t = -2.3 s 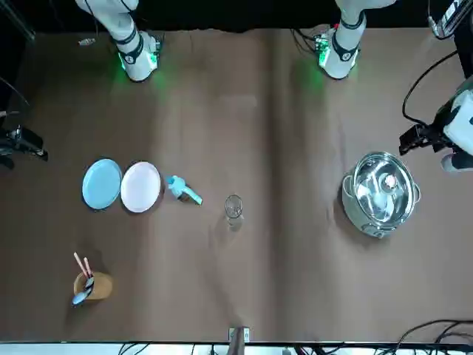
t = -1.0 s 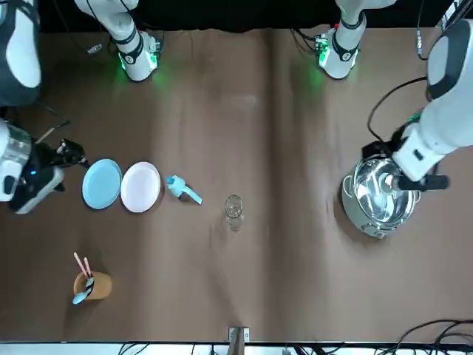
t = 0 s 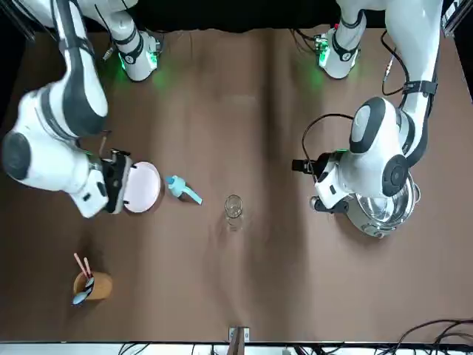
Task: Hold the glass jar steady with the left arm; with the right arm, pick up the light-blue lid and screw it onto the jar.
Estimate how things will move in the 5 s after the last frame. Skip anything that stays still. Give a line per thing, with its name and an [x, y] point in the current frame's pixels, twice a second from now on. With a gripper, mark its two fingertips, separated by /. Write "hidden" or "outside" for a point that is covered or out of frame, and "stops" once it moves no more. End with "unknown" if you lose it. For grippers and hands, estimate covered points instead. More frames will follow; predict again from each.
left gripper: [124, 194]/[129, 170] [141, 198]/[147, 172] [152, 201]/[159, 173] [157, 199]/[165, 173] [161, 198]/[171, 173] [163, 196]/[174, 171] [165, 195]/[177, 171] [166, 195]/[178, 172] [167, 196]/[179, 174] stops
right gripper: [293, 170]/[293, 161] [285, 187]/[283, 173] [276, 194]/[290, 167] [267, 197]/[278, 167] [261, 200]/[270, 167] [259, 201]/[268, 167] [259, 199]/[267, 168] [265, 190]/[270, 168] [270, 182]/[272, 168] [267, 181]/[274, 165] [262, 181]/[275, 161]

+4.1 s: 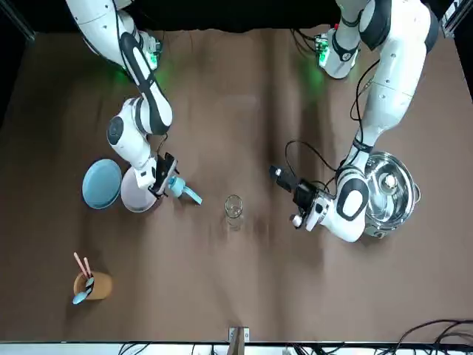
light-blue lid with strap: [181, 189] [181, 189] [182, 189] [183, 189] [183, 189] [178, 190] [173, 192] [182, 185] [201, 190] [209, 186] [217, 183]
left gripper: [167, 196]/[179, 174] [168, 195]/[179, 175] [170, 194]/[180, 177] [172, 194]/[181, 178] [173, 196]/[181, 179] [167, 199]/[174, 179] [160, 201]/[167, 180] [169, 195]/[177, 175] [189, 199]/[200, 180] [197, 196]/[208, 179] [205, 194]/[216, 177]
right gripper: [271, 180]/[273, 168] [266, 181]/[274, 164] [261, 182]/[275, 160] [257, 183]/[275, 158] [255, 187]/[272, 161] [253, 190]/[266, 164] [251, 192]/[261, 168] [250, 195]/[259, 169] [249, 196]/[257, 171] [246, 199]/[253, 175] [242, 203]/[248, 178]

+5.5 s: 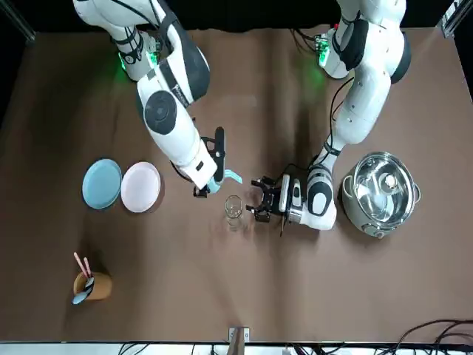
light-blue lid with strap: [218, 182] [219, 184] [226, 190] [232, 197] [232, 198] [232, 200] [230, 200] [227, 198] [227, 198] [227, 202] [228, 205]
left gripper: [206, 193]/[217, 177] [209, 197]/[221, 179] [215, 202]/[227, 185] [220, 208]/[233, 192] [221, 209]/[233, 193] [222, 210]/[234, 194] [220, 210]/[232, 193] [218, 208]/[231, 192] [218, 207]/[231, 192] [218, 212]/[231, 196] [219, 215]/[232, 198]
right gripper: [246, 208]/[251, 183] [249, 215]/[253, 187] [244, 224]/[247, 196] [238, 233]/[241, 205] [234, 232]/[236, 206] [230, 232]/[232, 206] [227, 230]/[229, 208] stops

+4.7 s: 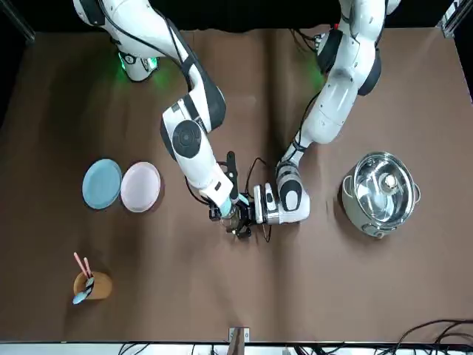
left gripper: [218, 214]/[231, 198] [220, 215]/[233, 199] [222, 215]/[235, 199] [222, 215]/[235, 199] [222, 216]/[236, 200] [222, 216]/[236, 200] [222, 218]/[237, 199] [221, 220]/[238, 198] [220, 222]/[239, 197] [219, 224]/[239, 197] [216, 226]/[236, 198]

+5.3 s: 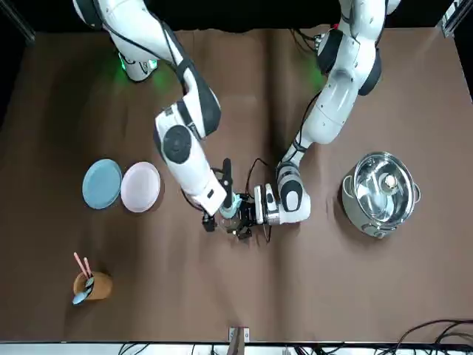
left gripper: [211, 228]/[231, 199] [179, 225]/[199, 196] [186, 212]/[210, 191] [200, 207]/[224, 196] [214, 203]/[242, 205] [218, 201]/[247, 206] [218, 202]/[246, 207] [217, 202]/[246, 207] [217, 203]/[245, 207] [218, 203]/[243, 207] [219, 203]/[241, 208]

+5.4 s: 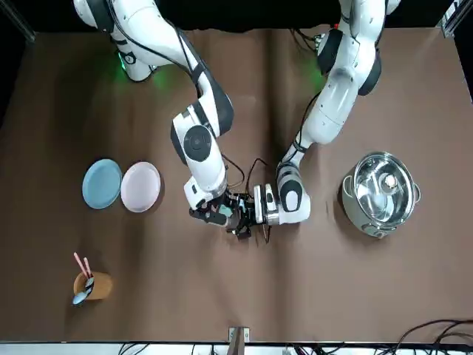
left gripper: [220, 203]/[239, 208] [222, 209]/[235, 202] [224, 215]/[231, 197] [221, 221]/[228, 195] [215, 229]/[224, 193] [209, 236]/[215, 200] [199, 242]/[205, 208] [169, 250]/[175, 230] [133, 252]/[139, 243] [87, 232]/[93, 226] [59, 209]/[62, 202]

